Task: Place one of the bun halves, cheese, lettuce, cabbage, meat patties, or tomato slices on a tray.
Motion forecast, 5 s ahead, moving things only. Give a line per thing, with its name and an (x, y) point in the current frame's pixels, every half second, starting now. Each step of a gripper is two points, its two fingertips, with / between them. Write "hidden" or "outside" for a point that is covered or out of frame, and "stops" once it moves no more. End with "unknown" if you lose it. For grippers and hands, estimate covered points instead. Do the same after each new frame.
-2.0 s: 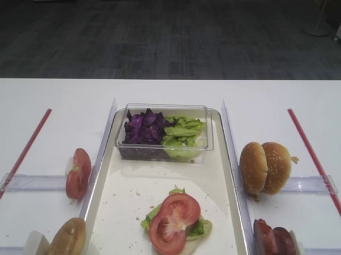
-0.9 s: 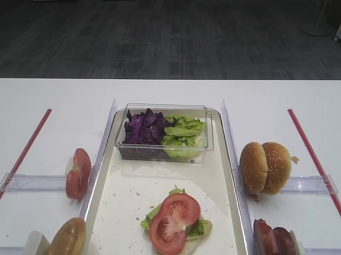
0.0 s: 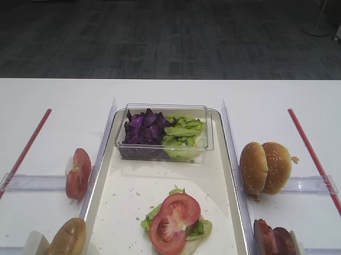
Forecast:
robot's right gripper: outside outside outside outside outside outside outside outside (314, 223)/outside (271, 250)/(310, 240) (242, 250)/(281, 239)

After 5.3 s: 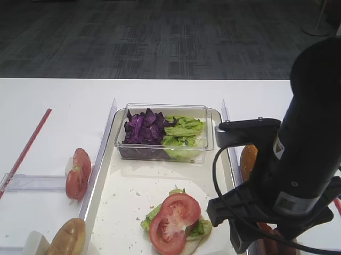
robot's right gripper: (240, 247)/(278, 237) (236, 242)/(273, 235) (232, 244)/(268, 237) (232, 248)/(267, 241) (232, 249)/(267, 242) (237, 247)/(266, 241) (247, 247)/(270, 242) (254, 247)/(272, 243) (257, 245)/(271, 242) (260, 245)/(270, 242) (261, 245)/(270, 243)

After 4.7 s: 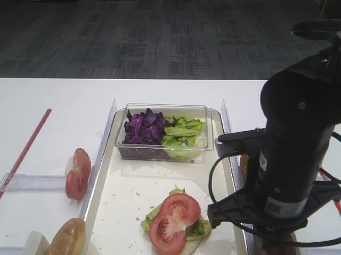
round pink meat slice: (264, 241) (264, 242) (264, 242) (264, 242) (264, 241) (260, 233) (256, 226) (249, 226) (221, 220) (198, 215) (188, 194)
robot's right gripper: (261, 245)/(270, 242) (262, 246)/(271, 243) (262, 247)/(271, 245) (263, 247)/(272, 245) (264, 241)/(273, 239) (259, 229)/(268, 226) (251, 217)/(261, 214) (248, 220)/(257, 217) (219, 215)/(227, 212) (197, 211)/(205, 208) (191, 184)/(198, 183)

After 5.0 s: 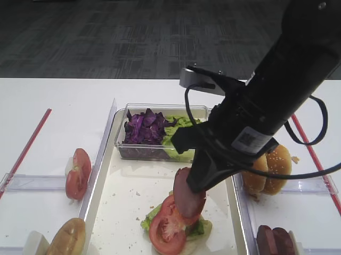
round pink meat slice: (189, 193) (178, 210) (174, 212) (173, 213) (172, 216) (171, 217) (180, 207) (183, 202) (176, 214) (175, 216) (175, 217)
robot's right gripper: (190, 185)/(198, 184) (181, 200)/(187, 199) (177, 202)/(183, 202) (177, 202)/(183, 202) (177, 205)/(182, 205) (173, 209)/(179, 209) (189, 191)/(194, 192) (190, 190)/(194, 192) (181, 204)/(186, 205) stops

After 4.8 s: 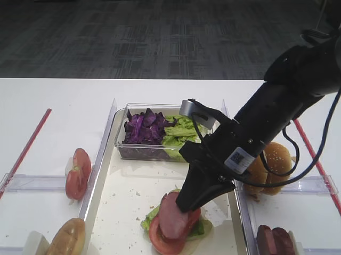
round pink meat slice: (175, 216) (175, 219) (175, 218) (175, 221) (176, 223) (178, 224) stops
robot's right gripper: (181, 204)/(186, 205) (182, 209)/(187, 210) (182, 208)/(187, 208) (182, 211)/(187, 212) (180, 209)/(189, 210) (178, 206)/(190, 208) (175, 205)/(192, 208) (175, 205)/(192, 208) (175, 205)/(193, 208) (182, 199)/(200, 200) (195, 180)/(214, 178)

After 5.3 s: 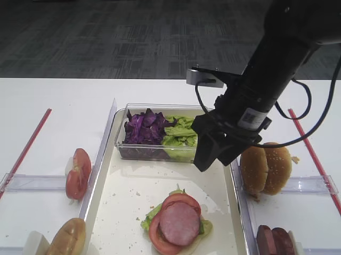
robot's right gripper: (200, 166)/(218, 162) (219, 135)/(238, 128) (225, 129)/(250, 119) (232, 130)/(260, 116) (233, 130)/(261, 115) (240, 128)/(270, 113) (241, 128)/(271, 113) (269, 118)/(303, 106) (315, 109)/outside (326, 108)/outside (324, 107)/outside

